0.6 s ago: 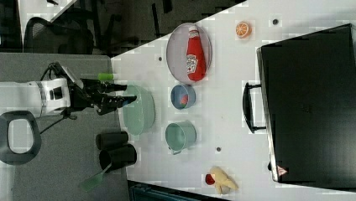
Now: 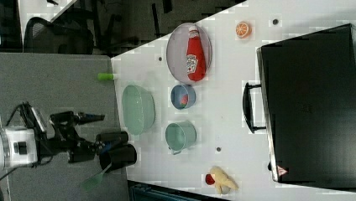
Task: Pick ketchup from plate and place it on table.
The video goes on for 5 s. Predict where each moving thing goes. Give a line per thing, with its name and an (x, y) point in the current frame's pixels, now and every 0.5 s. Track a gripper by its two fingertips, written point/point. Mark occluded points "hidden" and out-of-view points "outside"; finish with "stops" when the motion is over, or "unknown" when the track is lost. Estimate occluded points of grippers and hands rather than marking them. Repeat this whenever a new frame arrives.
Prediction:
red ketchup bottle: (195, 57) (195, 57) (195, 57) (195, 57) (195, 57) (194, 56) (193, 55) (192, 55) (176, 62) (150, 73) (145, 84)
black two-finger gripper: (105, 117)/(120, 140) (145, 105)/(153, 117) (182, 93)/(184, 94) (189, 79)/(192, 81) (197, 65)/(201, 68) (198, 58)/(203, 62) (197, 56)/(201, 59) (195, 54)/(200, 56) (180, 62)/(185, 64) (157, 75)/(161, 77) (153, 88)/(157, 89)

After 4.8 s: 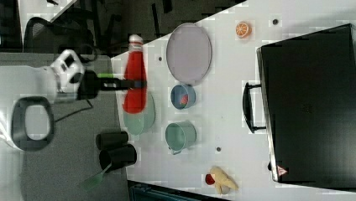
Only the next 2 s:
red ketchup bottle: (135, 79) (161, 91) (186, 103) (209, 114) (215, 113)
black two-finger gripper: (143, 83)/(147, 84) (167, 94)/(172, 96) (191, 105)/(196, 108) (212, 114)/(217, 118) (208, 114)/(212, 116)

